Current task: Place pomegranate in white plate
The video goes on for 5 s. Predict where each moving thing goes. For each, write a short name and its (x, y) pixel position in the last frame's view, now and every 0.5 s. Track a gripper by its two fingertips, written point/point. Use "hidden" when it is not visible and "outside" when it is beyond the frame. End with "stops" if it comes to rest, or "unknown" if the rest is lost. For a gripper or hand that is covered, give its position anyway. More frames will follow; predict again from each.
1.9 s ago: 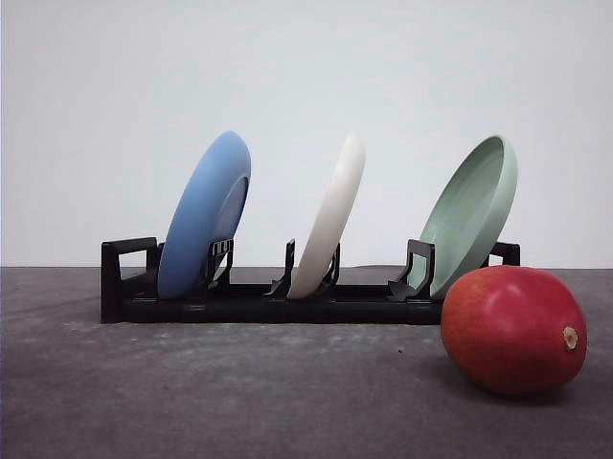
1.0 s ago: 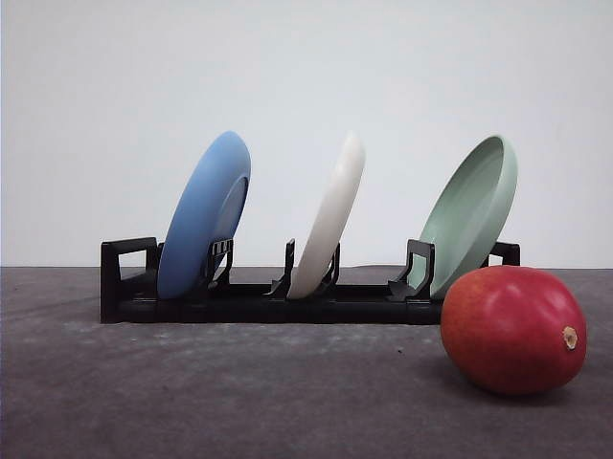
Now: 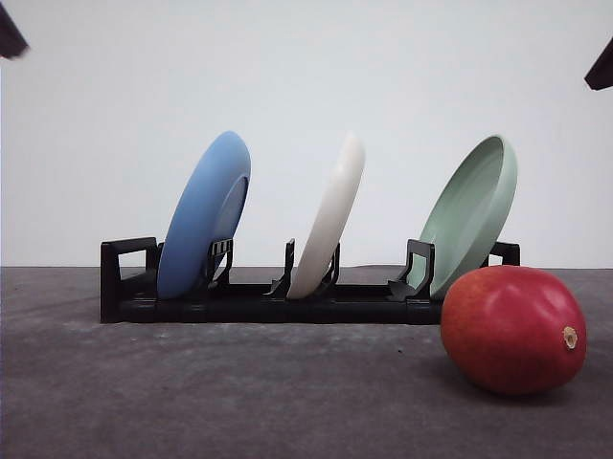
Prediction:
white plate: (328, 216) (328, 216) (328, 216) (328, 216) (328, 216) (323, 214) (321, 199) (319, 133) (285, 101) (226, 127) (254, 230)
left gripper: (0, 63)/(21, 52) (28, 70)/(64, 58) (157, 68)/(199, 54) (290, 122)/(343, 122) (321, 183)/(375, 189) (326, 193)/(359, 200) (322, 170)/(352, 177) (314, 87)/(349, 94) (280, 34)/(322, 45) (207, 84)/(251, 109) (224, 203)/(235, 248)
right gripper: (589, 84)/(611, 96) (570, 78)/(611, 90) (574, 56)/(611, 71) (576, 51)/(611, 66) stops

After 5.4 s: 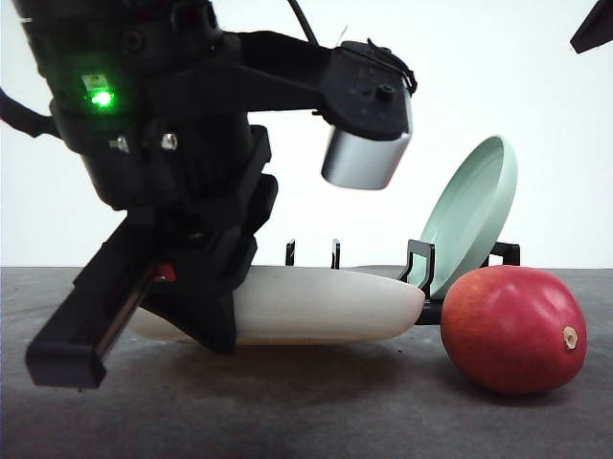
white plate: (274, 305) (252, 365) stops
red pomegranate: (513, 330) (513, 330) (513, 330) (513, 330) (513, 330) (513, 330) (513, 330) (520, 333) (393, 293) (297, 296) (275, 317)
left gripper: (236, 291)/(224, 350) (201, 330)/(171, 415) (182, 210)/(213, 206) (89, 115)/(142, 89) (13, 138)/(57, 117) (0, 150)/(39, 132) stops
right gripper: (574, 48)/(611, 64) (574, 48)/(611, 64) (574, 48)/(611, 64) (571, 44)/(611, 63) (548, 75)/(605, 106) (484, 185)/(576, 214) (444, 290)/(557, 300) (456, 329)/(575, 329) (335, 285)/(447, 293) (241, 288)/(349, 293) (219, 311)/(328, 316)

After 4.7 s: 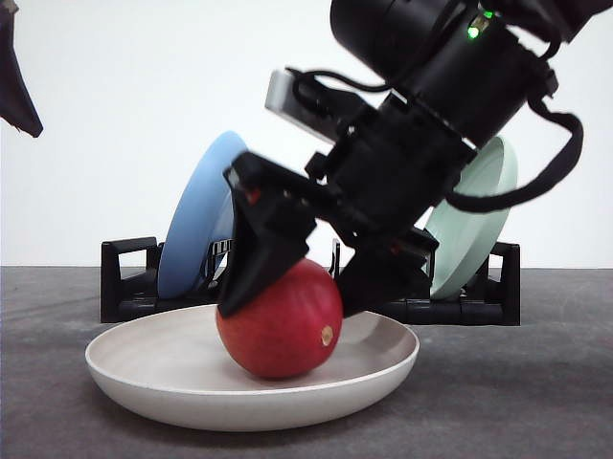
red pomegranate: (280, 317) (274, 316) (272, 316) (270, 315) stops
right gripper: (223, 312)/(331, 312) (256, 298)/(363, 305) (365, 260)/(467, 275) (474, 221)/(572, 244) (538, 219)/(604, 244) (587, 229)/(610, 254) (609, 234)/(611, 259) (609, 235)/(611, 260) (609, 235)/(611, 260) (609, 233)/(611, 258) outside

